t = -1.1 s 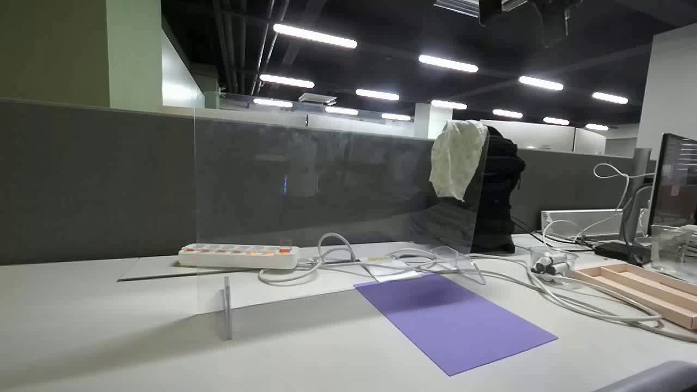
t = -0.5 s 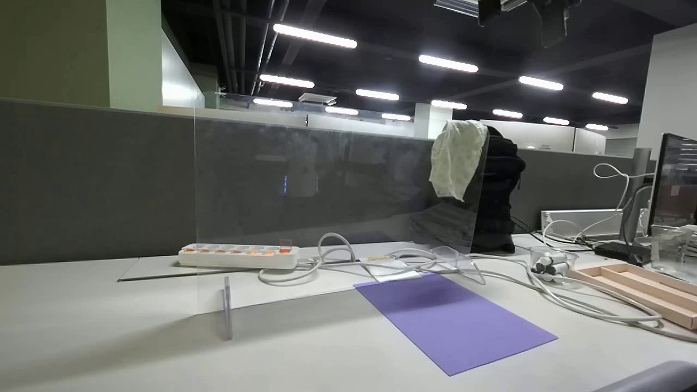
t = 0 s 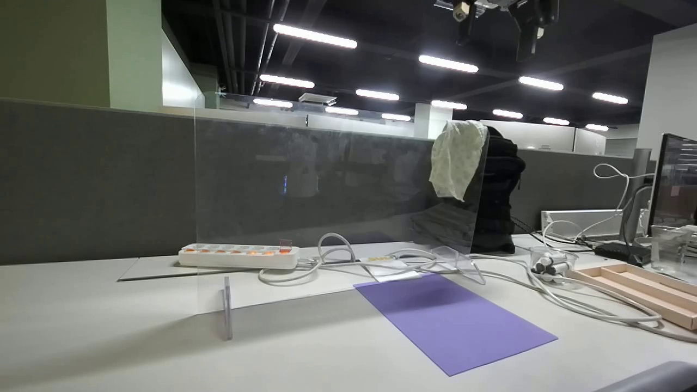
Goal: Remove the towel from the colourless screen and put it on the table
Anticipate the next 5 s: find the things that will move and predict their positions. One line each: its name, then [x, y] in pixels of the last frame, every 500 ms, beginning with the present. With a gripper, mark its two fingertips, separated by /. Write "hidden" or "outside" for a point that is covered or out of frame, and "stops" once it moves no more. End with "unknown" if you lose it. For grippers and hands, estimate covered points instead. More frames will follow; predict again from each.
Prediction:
pale green towel: [456, 159] [456, 159] [456, 159] [456, 159] [456, 159] [456, 159] [456, 159] [453, 161] [452, 161] [455, 167] [452, 181]
black robot gripper: [461, 42]/[522, 60] [459, 56]/[512, 79] [457, 76]/[504, 95] [455, 84]/[499, 100] [457, 105]/[498, 114] [456, 110]/[496, 117] [464, 120]/[499, 126] [456, 135]/[484, 137] [454, 135]/[467, 137] [457, 140]/[462, 143] [454, 153]/[458, 155]

